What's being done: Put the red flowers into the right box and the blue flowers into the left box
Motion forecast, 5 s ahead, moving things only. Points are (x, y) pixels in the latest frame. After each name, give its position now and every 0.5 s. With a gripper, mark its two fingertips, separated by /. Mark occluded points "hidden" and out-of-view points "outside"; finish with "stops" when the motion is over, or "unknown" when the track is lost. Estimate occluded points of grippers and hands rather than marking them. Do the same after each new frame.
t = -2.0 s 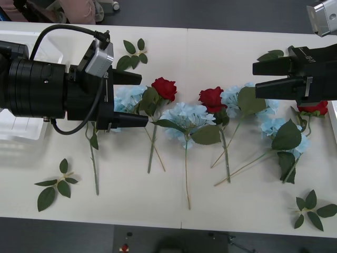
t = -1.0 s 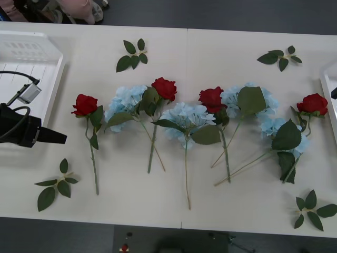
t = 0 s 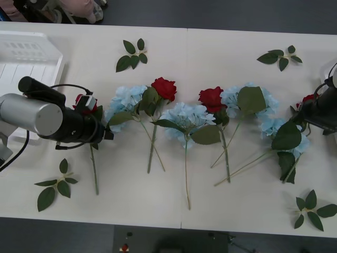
red rose: (91, 134) (97, 139) (91, 128) (141, 45) (242, 36) (254, 27) (254, 27) (254, 27) (254, 27) (251, 27) hidden
red rose: (305, 128) (305, 128) (305, 126) hidden hidden hidden (336, 83) (336, 83) (336, 83) hidden hidden
blue hydrangea: (274, 147) (274, 147) (272, 146) (264, 144) stops
left gripper: (113, 136)/(91, 133) (101, 135)/(97, 134) (94, 128)/(91, 126) (146, 46)/(145, 49) (247, 37)/(245, 40) (261, 19)/(259, 22) (261, 19)/(259, 22) (261, 19)/(259, 22) (261, 19)/(259, 22) (258, 19)/(254, 23) (250, 23)/(245, 28)
right gripper: (292, 119)/(314, 121) (290, 119)/(312, 121) (302, 120)/(306, 121) outside outside outside outside outside (216, 90)/(235, 72) (207, 82)/(217, 75) outside

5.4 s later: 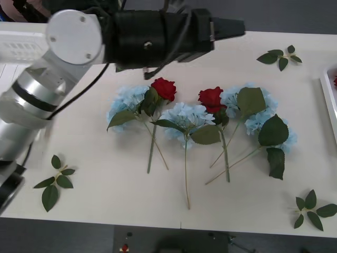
blue hydrangea: (136, 114) (136, 114) (136, 114) (133, 115) (110, 104) (56, 74) (3, 45) (6, 84) stops
blue hydrangea: (188, 139) (188, 139) (192, 139) (193, 139) stops
blue hydrangea: (264, 144) (264, 144) (264, 144) (264, 144) (264, 144) (264, 144) (264, 144) (262, 141) (269, 140) (282, 114) (299, 70)
left gripper: (244, 26)/(237, 32) (168, 107)/(153, 102) (156, 120)/(132, 113) (144, 119)/(131, 115) (134, 119)/(130, 116) outside outside (4, 82)/(0, 79) (101, 62)/(85, 57) (161, 113)/(144, 111) (168, 119)/(150, 115)
right gripper: outside outside outside outside outside outside (251, 140)/(270, 152) (252, 140)/(269, 151) (270, 141)/(274, 143) (282, 114)/(285, 116) (296, 68)/(299, 70)

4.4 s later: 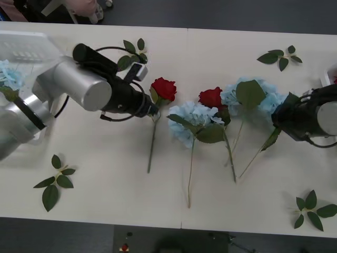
red rose: (158, 115) (158, 115) (159, 113) (153, 97) (172, 43) (208, 16) (219, 14) stops
blue hydrangea: (276, 124) (305, 75) (273, 51) (251, 36) (252, 36) (285, 52) (305, 73) (302, 89) (300, 101) stops
left gripper: (158, 112)/(142, 110) (170, 120)/(150, 116) (164, 115)/(154, 113) (154, 99)/(151, 97) (174, 34)/(171, 35) (213, 2)/(211, 5) (226, 2)/(223, 5) (223, 2)/(221, 5) (221, 3)/(219, 6) stops
right gripper: (277, 124)/(280, 126) (302, 73)/(305, 75) (270, 47)/(273, 49) (248, 30)/(251, 32) (248, 30)/(251, 32) (282, 49)/(284, 51) (302, 71)/(308, 73) (300, 85)/(309, 87) (291, 93)/(304, 95) (259, 80)/(273, 77) (226, 68)/(242, 60)

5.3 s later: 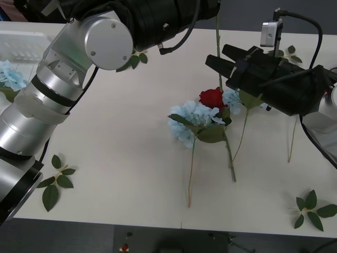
red rose: (217, 13) (219, 9) (219, 11) (308, 41) hidden hidden hidden hidden hidden hidden hidden
blue hydrangea: (195, 139) (195, 139) (195, 139) (195, 139) (195, 139) (197, 139) (198, 139) (134, 89) (95, 87) (56, 86) (25, 84)
blue hydrangea: (300, 101) (300, 101) (300, 101) (300, 101) (300, 101) (300, 101) (300, 101) (300, 101) (298, 101) (297, 101) (294, 94)
left gripper: (220, 5)/(217, 8) (220, 5)/(217, 8) (232, 0)/(220, 4) (210, 26)/(203, 32) (171, 155)/(158, 151) (212, 152)/(189, 148) (198, 149)/(194, 148) (129, 105)/(125, 103) (101, 99)/(89, 97) (74, 93)/(53, 90) (65, 88)/(39, 84)
right gripper: (206, 61)/(223, 50) (207, 50)/(212, 51) (209, 51)/(213, 52) (318, 86)/(320, 87) outside outside outside (319, 107)/(333, 111) (309, 108)/(319, 110) (298, 109)/(305, 110) (288, 102)/(292, 103)

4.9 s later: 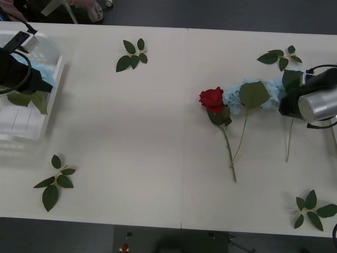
blue hydrangea: (295, 101) (290, 65) (284, 29) (268, 25) (248, 28) (220, 29) (161, 33) (26, 53) (3, 75) (4, 101) (6, 106)
left gripper: (52, 89)/(24, 84) (121, 85)/(102, 84) (189, 81)/(181, 83) (218, 80)/(213, 83) (237, 79)/(234, 82) (227, 78)/(225, 80) (164, 75)/(162, 76) (2, 67)/(0, 65) outside outside outside
right gripper: (290, 109)/(294, 110) (280, 72)/(284, 74) (271, 36)/(274, 37) (253, 32)/(256, 33) (233, 36)/(236, 37) (225, 38)/(231, 40) (231, 49)/(240, 53) (257, 97)/(270, 104) (273, 116)/(286, 113) (246, 121)/(262, 119) (245, 120)/(256, 119)

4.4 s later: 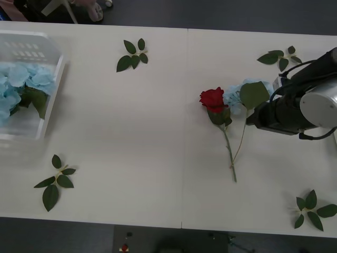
blue hydrangea: (248, 108) (248, 109) (247, 110) (246, 110) (257, 79) (253, 31) (233, 14) (223, 19) (207, 26) (133, 37) (54, 43)
blue hydrangea: (4, 100) (5, 105) (7, 110) (7, 113) stops
left gripper: outside outside outside (157, 123)/(146, 93) (160, 126)/(151, 98) (181, 115)/(171, 98) (209, 84)/(197, 79) (220, 72)/(207, 69) (205, 76)/(191, 69) (125, 85)/(106, 74) (54, 89)/(34, 75)
right gripper: (246, 121)/(263, 119) (245, 120)/(257, 119) (244, 119)/(251, 119) (243, 117)/(247, 118) (253, 89)/(257, 90) (251, 33)/(254, 35) (226, 17)/(230, 19) (211, 27)/(215, 29) (208, 35)/(212, 37) (207, 45)/(214, 47) (217, 72)/(227, 72)

